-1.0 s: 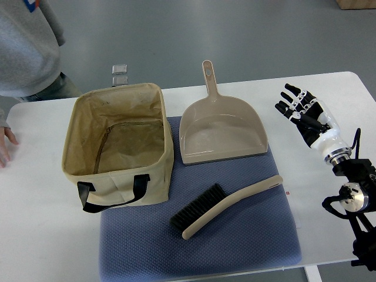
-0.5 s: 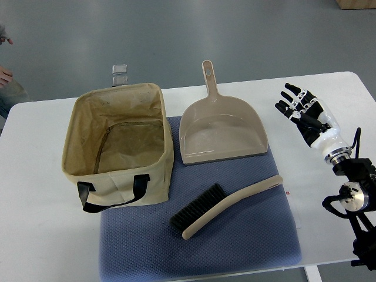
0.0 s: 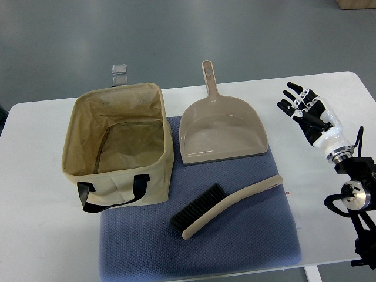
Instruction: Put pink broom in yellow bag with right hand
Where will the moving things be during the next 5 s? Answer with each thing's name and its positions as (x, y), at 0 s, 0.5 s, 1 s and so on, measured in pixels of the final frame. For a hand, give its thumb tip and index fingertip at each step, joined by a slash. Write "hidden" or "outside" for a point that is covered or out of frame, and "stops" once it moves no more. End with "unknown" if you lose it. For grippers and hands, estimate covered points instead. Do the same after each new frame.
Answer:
pink hand broom with black bristles: (221, 206) (221, 206) (221, 206) (221, 206) (221, 206) (221, 206) (221, 206) (221, 206) (219, 189) (224, 157) (243, 99)
black and white robot hand: (294, 116)/(278, 104) (296, 109)/(280, 96) (289, 103)/(277, 90) (260, 116)/(264, 103) (250, 169)/(238, 148) (251, 208)/(229, 188) (250, 202)/(231, 187) (247, 200)/(231, 190) (247, 178)/(234, 170) (255, 144)/(245, 136) (278, 89)/(268, 79)

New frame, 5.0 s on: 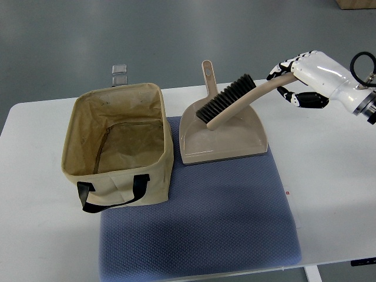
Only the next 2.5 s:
pink hand broom with black bristles: (243, 99) (190, 114) (137, 130) (124, 135) (121, 138) (119, 140)
black and white robot hand: (278, 89)/(268, 79) (238, 90)/(224, 71) (197, 92)/(180, 64) (214, 89)/(205, 67) (245, 84)/(247, 72) (270, 80)/(280, 76)

